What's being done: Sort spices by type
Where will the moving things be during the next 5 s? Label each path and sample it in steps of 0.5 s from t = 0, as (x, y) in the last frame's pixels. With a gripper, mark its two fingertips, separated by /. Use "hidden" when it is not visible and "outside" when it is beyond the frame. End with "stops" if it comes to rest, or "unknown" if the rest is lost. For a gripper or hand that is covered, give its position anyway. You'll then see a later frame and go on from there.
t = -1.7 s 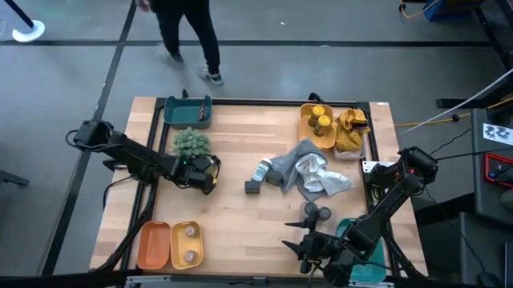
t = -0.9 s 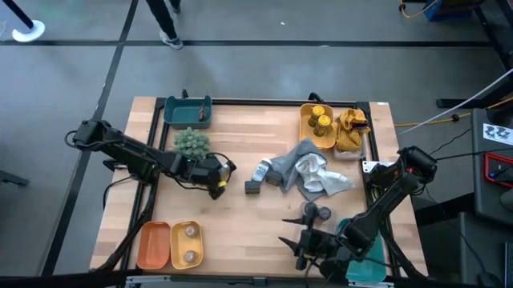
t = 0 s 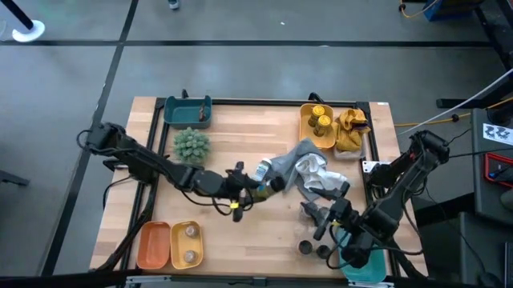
green spice bottle with black cap: (269, 188) (270, 199) (272, 209) (273, 217) (274, 215) (279, 214) (294, 216) (307, 222) (306, 228) (304, 229) (303, 230)
robot's left gripper: (265, 187)/(265, 197) (276, 199)/(275, 208) (273, 209)/(272, 220) (271, 215)/(270, 226) (272, 214)/(270, 224) (272, 211)/(270, 227) stops
robot's right gripper: (301, 203)/(310, 189) (296, 208)/(304, 195) (279, 219)/(284, 204) (268, 225)/(269, 208) (266, 223)/(266, 210) (270, 222)/(270, 209) (284, 222)/(285, 211) (300, 227)/(303, 215) (297, 230)/(301, 219) stops

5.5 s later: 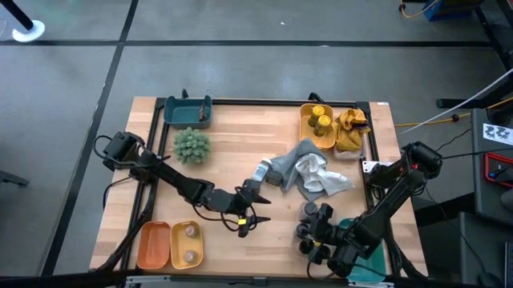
dark rectangular spice tin: (252, 187) (252, 187) (252, 187) (252, 187) (248, 189) (243, 191) (233, 196) (202, 210) (172, 224) hidden hidden
robot's left gripper: (271, 204)/(271, 219) (270, 193)/(270, 207) (261, 186)/(263, 200) (254, 178)/(256, 191) (252, 179)/(254, 191) (253, 185)/(254, 190) (233, 193)/(234, 199) (177, 223)/(178, 228) (160, 230)/(162, 235) (156, 230)/(160, 234) (161, 218)/(166, 222)
robot's right gripper: (297, 235)/(300, 222) (299, 232)/(303, 218) (298, 230)/(302, 216) (298, 230)/(302, 216) (298, 230)/(302, 217) (297, 229)/(302, 215) (297, 229)/(301, 215) (295, 230)/(300, 216) (286, 225)/(291, 212) (276, 222)/(281, 209) (276, 222)/(280, 209)

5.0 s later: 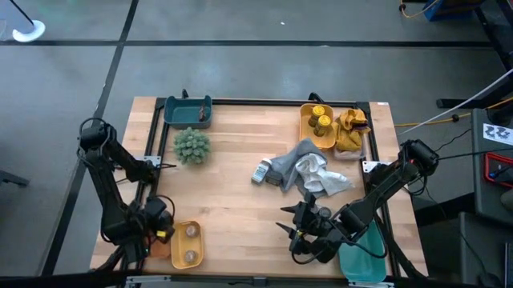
orange tray: (157, 236) (156, 229) (159, 226) stops
robot's left gripper: (161, 218)/(166, 222) (165, 211)/(171, 215) (169, 222)/(174, 228) (165, 223)/(170, 229) (165, 223)/(171, 231) (161, 224)/(168, 233) (181, 208)/(186, 215) (192, 196)/(197, 204) (197, 195)/(201, 205) stops
robot's right gripper: (276, 222)/(280, 209) (276, 223)/(280, 209) (276, 223)/(280, 209) (276, 223)/(280, 210) (276, 224)/(280, 210) (276, 224)/(280, 211) (276, 225)/(280, 211) (267, 203)/(273, 191) (263, 189)/(269, 179) (262, 180)/(268, 170) (267, 174)/(273, 164)

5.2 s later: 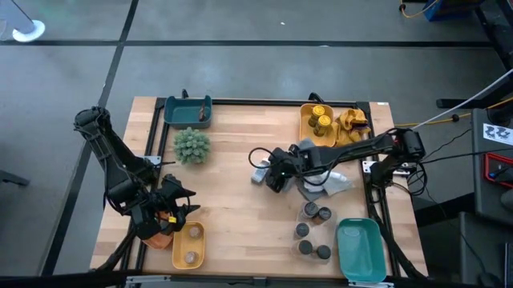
dark rectangular spice tin: hidden hidden hidden hidden (273, 179) (273, 179) (273, 179) (272, 181) (265, 188) (257, 195) (256, 202)
robot's left gripper: (197, 195)/(201, 206) (197, 195)/(201, 206) (197, 195)/(201, 206) (197, 195)/(201, 206) (197, 195)/(201, 206) (197, 195)/(201, 206) (197, 195)/(201, 206) (197, 195)/(201, 206) (197, 195)/(201, 206) (212, 201)/(215, 214) (237, 189)/(239, 202)
robot's right gripper: (269, 173)/(276, 164) (270, 175)/(277, 166) (270, 178)/(276, 169) (271, 177)/(276, 168) (268, 179)/(272, 169) (274, 182)/(278, 171) (277, 183)/(280, 173) (274, 183)/(276, 176) (272, 189)/(273, 182) (261, 195)/(262, 188) (261, 203)/(261, 196)

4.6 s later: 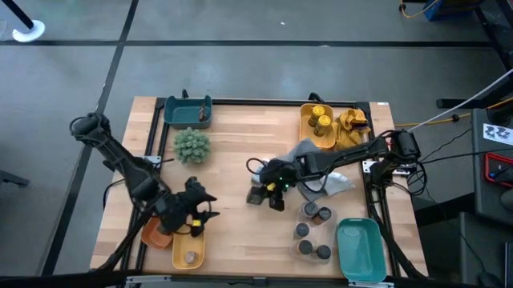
dark rectangular spice tin: (256, 196) (256, 203) (256, 202) (258, 204) (259, 205) (259, 208) (239, 211) (204, 211) (177, 214) (167, 211) (164, 213)
robot's left gripper: (216, 201)/(219, 213) (244, 190)/(246, 202) (259, 193)/(260, 205) (260, 192)/(261, 204) (259, 196)/(260, 208) (262, 203)/(262, 209) (245, 205)/(245, 211) (205, 206)/(206, 212) (180, 207)/(183, 212) (171, 200)/(174, 205) (164, 198)/(168, 203)
robot's right gripper: (260, 197)/(261, 190) (261, 203)/(261, 196) (261, 203)/(262, 195) (263, 204)/(264, 196) (264, 206)/(265, 199) stops

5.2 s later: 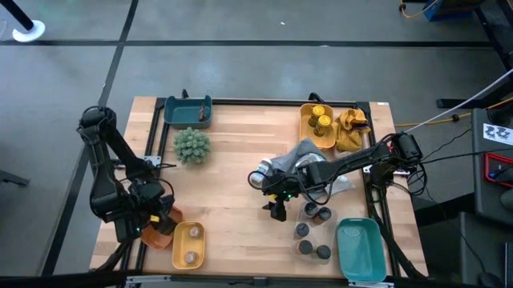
dark rectangular spice tin: (167, 226) hidden hidden hidden hidden (160, 234) stops
robot's left gripper: (164, 200)/(167, 205) (165, 207)/(169, 212) (167, 211)/(172, 217) (164, 214)/(171, 222) (162, 214)/(168, 223) (178, 203)/(184, 210) (210, 188)/(216, 196) (245, 169)/(250, 178) (261, 169)/(266, 178) (260, 168)/(266, 176) (256, 163)/(263, 171)
robot's right gripper: (262, 208)/(264, 195) (262, 207)/(264, 194) (262, 207)/(264, 194) (262, 207)/(263, 194) (262, 207)/(263, 194) (266, 204)/(267, 191) (283, 189)/(286, 175) (295, 179)/(298, 165) (307, 172)/(311, 158) stops

